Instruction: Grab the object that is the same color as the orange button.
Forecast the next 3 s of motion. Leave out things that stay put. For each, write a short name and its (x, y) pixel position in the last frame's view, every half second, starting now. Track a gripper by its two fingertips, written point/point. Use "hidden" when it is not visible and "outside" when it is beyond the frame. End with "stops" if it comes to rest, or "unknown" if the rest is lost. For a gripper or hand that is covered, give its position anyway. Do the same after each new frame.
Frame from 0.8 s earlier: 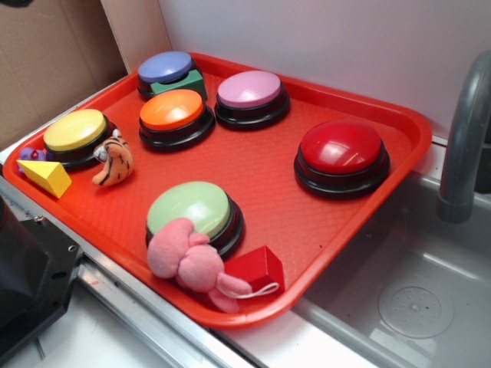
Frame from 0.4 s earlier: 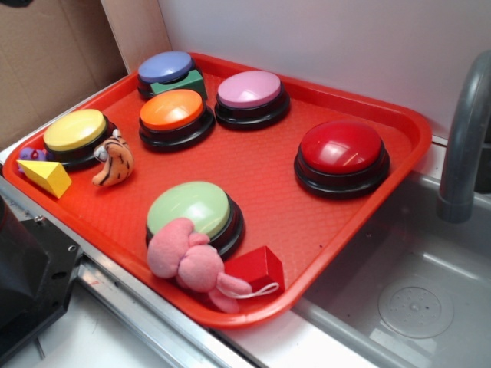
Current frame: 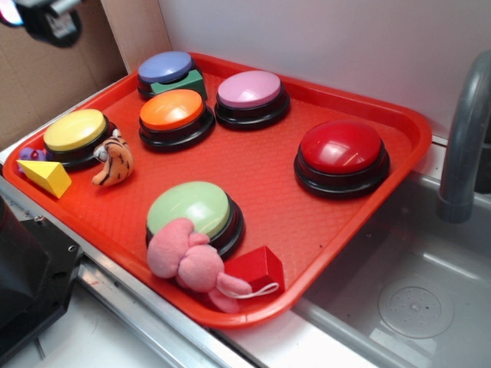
orange tiger plush toy: (114, 160) (114, 160) (114, 160) (111, 154) (125, 129) (139, 104) (153, 78)
robot's right gripper: (28, 26)/(69, 40) (69, 87)/(123, 95) (80, 135)/(138, 141) (81, 171)/(138, 170) (97, 169)/(137, 169) (122, 141)/(148, 147) (150, 79)/(169, 86)

